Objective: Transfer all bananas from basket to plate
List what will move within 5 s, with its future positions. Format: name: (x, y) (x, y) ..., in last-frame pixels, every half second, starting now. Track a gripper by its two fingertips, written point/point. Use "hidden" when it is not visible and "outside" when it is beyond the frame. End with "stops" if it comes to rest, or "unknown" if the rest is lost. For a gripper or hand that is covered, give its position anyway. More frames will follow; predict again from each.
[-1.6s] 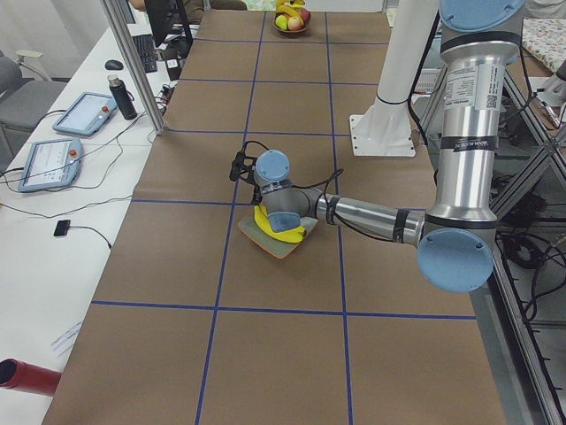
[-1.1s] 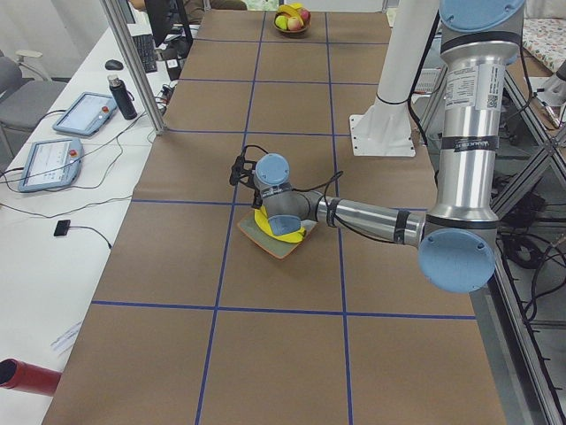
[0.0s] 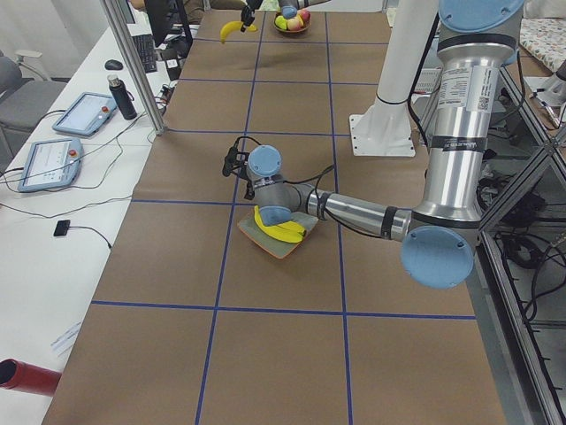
curved yellow banana: (236, 28) (237, 58) (237, 86) (232, 89) (228, 91) (224, 94) (231, 94) (239, 94) (244, 95) (244, 98) (250, 115)
robot's left gripper: (249, 191)/(257, 167) (243, 164)/(249, 140) (242, 135)/(243, 110) (243, 115)/(237, 91) (233, 107)/(224, 84) (230, 104)/(220, 81) (232, 104)/(222, 81) (234, 101)/(227, 83) (233, 98)/(229, 88) (233, 101)/(229, 91) (238, 124)/(233, 115)
robot's right gripper: (240, 37)/(238, 33) (237, 74)/(236, 72) (243, 96)/(242, 94) (243, 100)/(242, 97) (235, 104)/(235, 100) (235, 103)/(234, 100) (239, 103)/(238, 100) (241, 103)/(240, 100) (245, 101)/(243, 97) (253, 95)/(249, 90) (251, 81)/(248, 74)

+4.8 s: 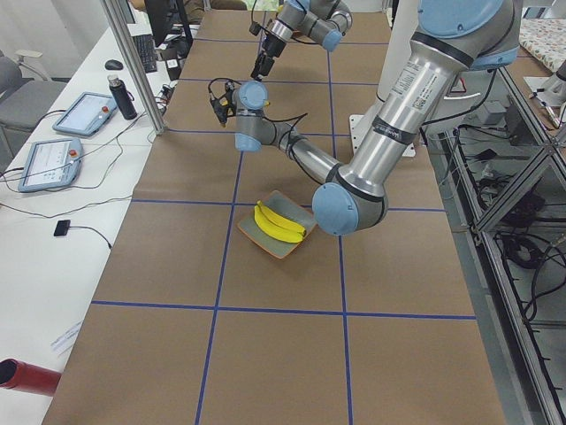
curved yellow banana: (245, 100) (257, 135) (270, 171) (282, 206) (283, 209) stops
robot's left gripper: (234, 111)/(230, 101) (247, 150)/(243, 140) (268, 191)/(266, 180) (281, 206)/(282, 195) (281, 210)/(283, 199) (280, 214)/(283, 198) (276, 211)/(280, 188) (266, 204)/(271, 180) (259, 204)/(264, 180) (258, 202)/(263, 178) (257, 199)/(262, 175)
robot's right gripper: (255, 85)/(251, 80) (245, 73)/(243, 65) (240, 61)/(236, 51) (239, 59)/(235, 48) (239, 59)/(235, 48) (239, 59)/(235, 49) (238, 56)/(235, 46) (246, 34)/(241, 24) (262, 8)/outside outside (283, 5)/outside

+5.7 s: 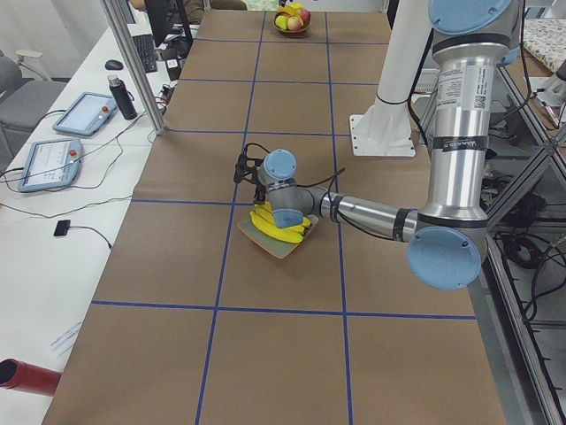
curved yellow banana: (289, 9) (289, 10) (289, 10) hidden hidden hidden hidden hidden (244, 76) (249, 82) (255, 88)
robot's left gripper: (256, 197)/(261, 174) (256, 198)/(261, 174) (256, 198)/(261, 175) (256, 199)/(261, 175) (256, 200)/(261, 176) (256, 199)/(261, 176) (255, 194)/(260, 171) (247, 168)/(253, 145) (242, 136)/(248, 111) (254, 114)/(260, 90) (265, 108)/(272, 85)
robot's right gripper: (281, 9)/(288, 4) (282, 14)/(289, 8) (282, 15)/(288, 9) (282, 13)/(285, 11) (278, 3)/outside outside (243, 15)/(246, 12) (230, 52)/(234, 52) (235, 75)/(238, 75) (243, 87)/(247, 87) (251, 95)/(255, 95)

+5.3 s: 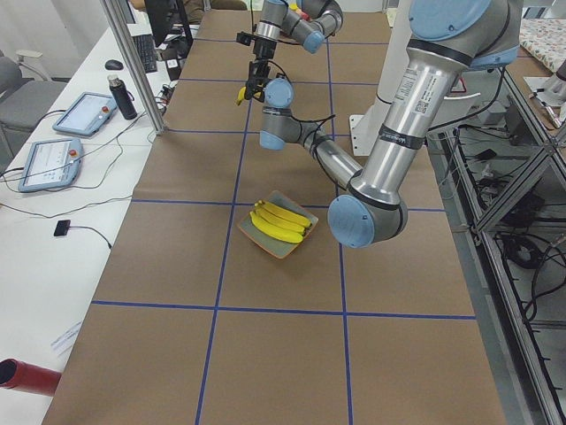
curved yellow banana: (258, 92) (259, 92) (261, 104) (263, 122) (270, 145) (278, 171) (285, 193) (284, 200) (284, 202) stops
robot's left gripper: (269, 108)/(276, 86) (273, 103)/(277, 91) (274, 106)/(277, 96) (277, 130)/(280, 121) (285, 173)/(292, 165) (292, 197)/(300, 191) (296, 206)/(304, 200) (294, 216)/(306, 207) (288, 221)/(307, 207) (289, 207)/(306, 190) (268, 197)/(281, 176)
robot's right gripper: (252, 95)/(256, 95) (252, 94)/(256, 94) (246, 85)/(252, 86) (232, 72)/(239, 70) (228, 61)/(233, 54) (227, 56)/(231, 48) stops

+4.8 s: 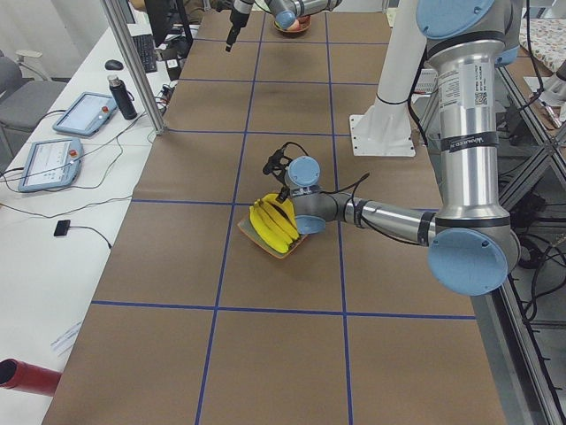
robot's left gripper: (283, 196)/(298, 177) (244, 204)/(256, 182) (221, 245)/(238, 224) (232, 287)/(248, 262) (241, 316)/(251, 283) (246, 321)/(253, 286) (245, 319)/(253, 284) (238, 318)/(248, 283) (240, 320)/(250, 285) stops
robot's right gripper: (227, 54)/(231, 45) (230, 49)/(234, 40) (237, 34)/(238, 24) (250, 12)/(249, 3) (263, 10)/(262, 0) (266, 11)/(265, 1) (267, 11)/(267, 2) (274, 7)/outside (277, 6)/outside stops

